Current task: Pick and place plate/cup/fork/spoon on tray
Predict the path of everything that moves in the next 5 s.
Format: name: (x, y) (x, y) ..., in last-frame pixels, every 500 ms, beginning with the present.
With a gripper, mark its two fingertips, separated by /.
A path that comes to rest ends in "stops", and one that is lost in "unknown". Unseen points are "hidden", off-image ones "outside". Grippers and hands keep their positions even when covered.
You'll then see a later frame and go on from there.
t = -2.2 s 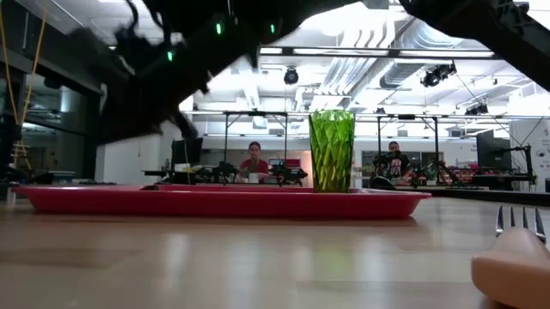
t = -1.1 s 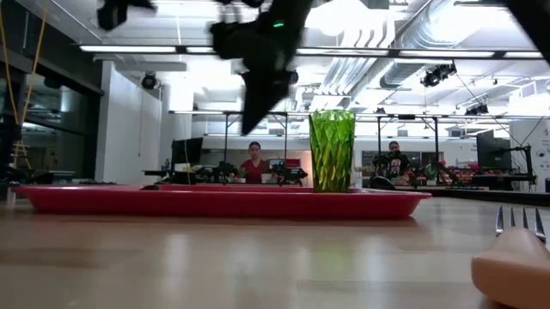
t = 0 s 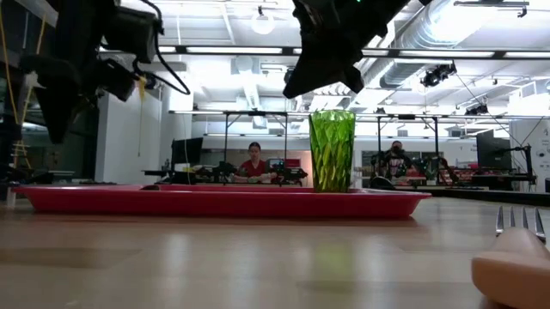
red plastic tray: (223, 200) (223, 200) (223, 200) (223, 200) (227, 200) (238, 200) (260, 201) stops
green faceted cup: (332, 152) (332, 152) (332, 152) (332, 152) (334, 152) (339, 152) (349, 153) stops
metal spoon: (150, 189) (150, 189) (150, 189) (150, 189) (152, 189) (157, 189) (167, 190) stops
robot's left gripper: (58, 141)/(58, 141) (61, 160)/(61, 160) (65, 167)/(65, 167) (70, 175)/(70, 175) (74, 183)/(74, 183) (81, 186)/(81, 186) (119, 178)/(119, 178) (149, 93)/(149, 93) (74, 114)/(74, 114) (62, 159)/(62, 159) (68, 165)/(68, 165)
robot's right gripper: (285, 97)/(285, 97) (282, 93)/(282, 93) (271, 81)/(271, 81) (265, 73)/(265, 73) (264, 72)/(264, 72) (269, 79)/(269, 79) (269, 116)/(269, 116) (211, 120)/(211, 120) (156, 173)/(156, 173) (150, 184)/(150, 184) (147, 198)/(147, 198)

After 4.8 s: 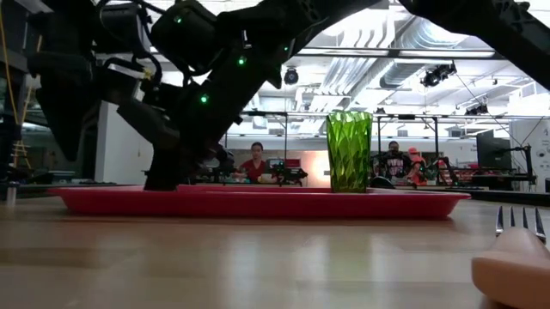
fork with peach handle: (517, 257) (517, 257) (517, 257) (517, 257) (517, 257) (517, 257) (517, 257) (517, 257) (473, 260) (359, 192) (200, 76)
robot's left gripper: (71, 159)/(71, 159) (65, 179)/(65, 179) (75, 182)/(75, 182) (89, 153)/(89, 153) (115, 134)/(115, 134) (120, 132)/(120, 132) (120, 131)/(120, 131) (121, 131)/(121, 131) (121, 131)/(121, 131) (120, 131)/(120, 131) (114, 123)/(114, 123)
robot's right gripper: (147, 197)/(147, 197) (144, 201)/(144, 201) (126, 199)/(126, 199) (189, 169)/(189, 169) (395, 120)/(395, 120) (510, 134)/(516, 142) (497, 179)/(519, 210) (501, 208)/(519, 233) (509, 220)/(509, 221) (460, 151)/(460, 151) (327, 61)/(327, 61)

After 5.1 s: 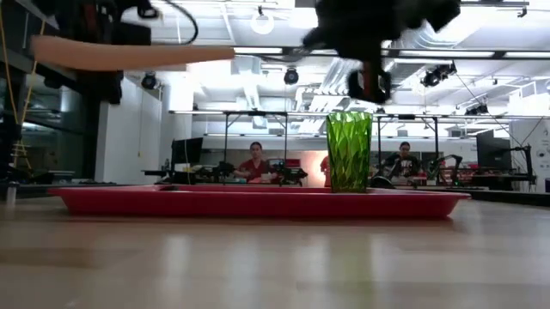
fork with peach handle: (168, 53) (208, 96) (212, 141) (201, 166) (193, 177) (193, 185) (195, 192) (196, 196) (195, 196) stops
robot's left gripper: (115, 105)/(115, 105) (167, 7)/(167, 7) outside (169, 2)/(169, 2) (170, 3)/(170, 3) (170, 3)/(170, 3) (170, 3)/(170, 3) (170, 3)/(170, 3) (168, 8)/(168, 8) (116, 90)/(116, 90) (73, 176)/(73, 176)
robot's right gripper: (306, 49)/(306, 49) (261, 52)/(261, 52) (248, 96)/(248, 96) (229, 140)/(229, 140) (228, 154)/(228, 154) (228, 155)/(231, 158) (270, 172)/(270, 173) (249, 186)/(249, 186) (245, 196)/(245, 196) (226, 188)/(226, 188) (225, 166)/(225, 166)

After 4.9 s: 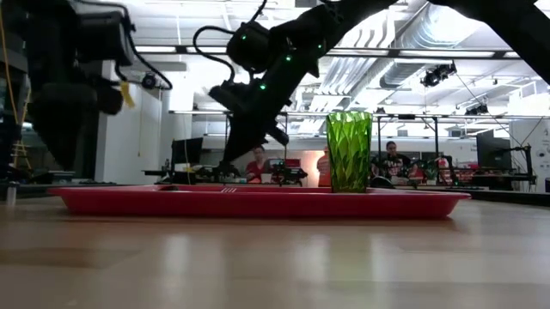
red plastic tray: (260, 201) (260, 201) (265, 201) (270, 201) (275, 201) (281, 201) stops
fork with peach handle: (191, 196) (191, 196) (185, 196) stops
metal spoon: (167, 190) (167, 190) (170, 190) (173, 190) (176, 190) stops
robot's left gripper: (68, 166)/(68, 166) (84, 196)/(84, 196) (92, 199)/(92, 199) (112, 196)/(112, 196) (113, 196)/(113, 196) (114, 196)/(114, 196) (117, 195)/(117, 195) (113, 196)/(113, 196) stops
robot's right gripper: (222, 162)/(222, 162) (253, 181)/(253, 181) (244, 201)/(244, 201) (219, 191)/(219, 191) (232, 178)/(232, 178) (224, 190)/(224, 190) (216, 196)/(216, 196) (240, 141)/(240, 141) (488, 92)/(482, 101) outside outside

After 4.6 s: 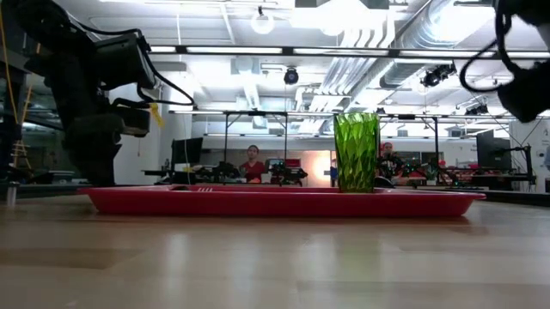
lime green plate: hidden hidden hidden hidden hidden (545, 106) (494, 45) (391, 68) (307, 157) (290, 179) (290, 185)
robot's right gripper: outside outside outside outside outside outside outside (416, 103)/(416, 103) (367, 155)/(367, 156) (362, 183)/(362, 183) (365, 185)/(385, 203)

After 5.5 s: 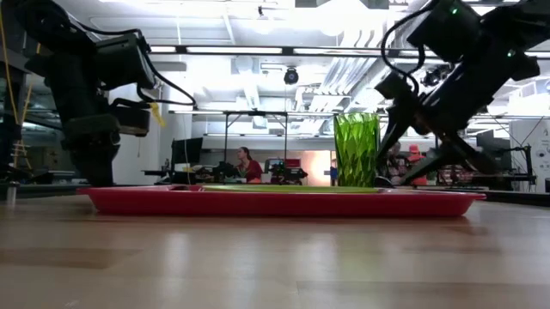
robot's left gripper: (109, 197)/(109, 197) (122, 172)/(122, 172) (171, 42)/(171, 42) outside outside (137, 25)/(137, 25) (141, 43)/(141, 43) (142, 58)/(142, 58) (143, 62)/(143, 62) stops
robot's right gripper: (375, 165)/(399, 186) (374, 121)/(392, 144) (385, 75)/(390, 90) (391, 64)/(391, 65) (395, 47)/(395, 47) (396, 38)/(396, 38) (409, 14)/(409, 14) outside outside (432, 74)/(432, 74) (430, 90)/(430, 90)

